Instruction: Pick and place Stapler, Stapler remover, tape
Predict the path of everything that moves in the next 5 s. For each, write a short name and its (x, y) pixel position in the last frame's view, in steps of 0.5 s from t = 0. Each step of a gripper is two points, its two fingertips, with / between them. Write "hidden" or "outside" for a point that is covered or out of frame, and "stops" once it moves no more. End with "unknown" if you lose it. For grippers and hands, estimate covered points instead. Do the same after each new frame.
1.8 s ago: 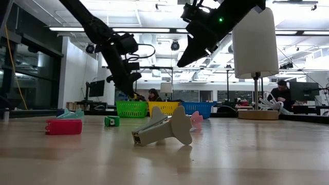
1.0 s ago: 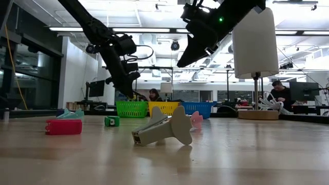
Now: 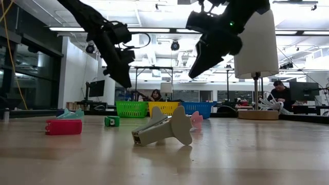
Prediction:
pink staple remover: (191, 121) (191, 121) (191, 121) (187, 119) (184, 116) (181, 115) (181, 115) (181, 113) (177, 105) (169, 89) (163, 81)
robot's left gripper: (127, 88)/(130, 87) (124, 82)/(127, 82) (108, 81)/(111, 80) (105, 78)/(108, 76) stops
robot's right gripper: (190, 78)/(189, 77) (195, 81)/(188, 80) (188, 84)/(176, 79) (183, 105)/(170, 99) (185, 124)/(173, 116) (192, 129)/(178, 120) (189, 128)/(177, 120) (187, 126)/(181, 122) (184, 123)/(184, 122) (174, 95)/(173, 95) (163, 80)/(163, 80)

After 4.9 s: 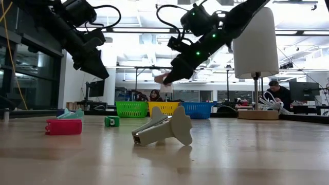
pink staple remover: (163, 79) (164, 86) (165, 94) hidden hidden hidden hidden hidden hidden hidden hidden
robot's right gripper: (164, 83)/(164, 83) (166, 84)/(166, 84) (166, 95)/(167, 95) (168, 99)/(171, 99) (167, 83)/(169, 84) (171, 86)/(169, 86) (182, 80)/(169, 79) (176, 98)/(159, 92) (173, 97)/(161, 95) (202, 96)/(169, 93) (189, 125)/(158, 109)

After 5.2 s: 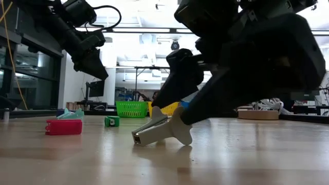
beige staple remover: (163, 127) (163, 127) (162, 127) (160, 127) (151, 123) (157, 98) (164, 86) (166, 85) (164, 87) stops
robot's right gripper: (185, 120)/(155, 108) (178, 139)/(149, 122) (176, 137)/(151, 124) (171, 134)/(155, 125) (158, 128)/(153, 123) (158, 102)/(159, 98) (165, 87)/(167, 85) (164, 82)/(167, 83) (165, 86)/(168, 88) (160, 88)/(163, 89) (162, 88)/(165, 90)

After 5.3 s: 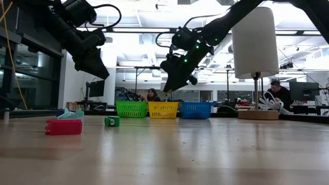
beige staple remover: (167, 91) (166, 96) (165, 97) hidden hidden hidden hidden hidden hidden hidden hidden
robot's left gripper: (106, 78)/(108, 76) (106, 78)/(108, 76) (105, 78)/(108, 76) (105, 79)/(108, 76) (104, 79)/(107, 77) (103, 81)/(105, 79) (103, 81)/(105, 79) (103, 81)/(105, 79) (97, 84)/(100, 82) (86, 91)/(89, 89) (71, 96)/(76, 94)
robot's right gripper: (164, 91)/(168, 92) (163, 97)/(166, 98) (162, 97)/(167, 98) (162, 98)/(168, 99) (160, 95)/(168, 97) (163, 89)/(171, 89) (158, 85)/(166, 84) (141, 86)/(153, 84) (172, 93)/(182, 84) (213, 99)/(223, 93) (237, 85)/(243, 88)

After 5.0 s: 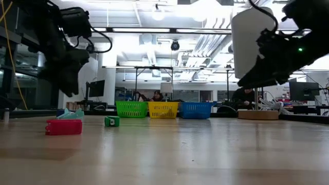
teal staple remover: (71, 116) (71, 116) (71, 116) (71, 116) (71, 116) (81, 111) (122, 88) (150, 83) (159, 97) (160, 104) (159, 112)
robot's left gripper: (71, 96)/(76, 94) (63, 96)/(70, 93) (56, 107)/(69, 105) (60, 119)/(74, 120) (64, 119)/(74, 120) (78, 114)/(83, 115) (127, 86)/(131, 85) (154, 86)/(157, 85) (157, 101)/(161, 101) (155, 101)/(162, 101) (141, 93)/(146, 92)

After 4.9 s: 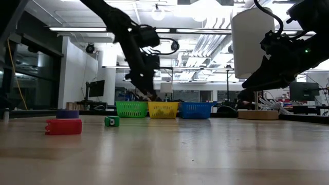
green stapler: (112, 121) (112, 121) (112, 121) (112, 121) (112, 121) (111, 121) (113, 121) (124, 108) (131, 99) (133, 99) (132, 110)
robot's left gripper: (147, 95)/(153, 95) (117, 92)/(109, 88) (114, 102)/(98, 98) (122, 110)/(99, 110) (123, 119)/(100, 121) (120, 123)/(101, 126) (118, 124)/(112, 124) (126, 115)/(122, 117) (135, 93)/(134, 96) (134, 96)/(134, 98) (131, 99)/(133, 100)

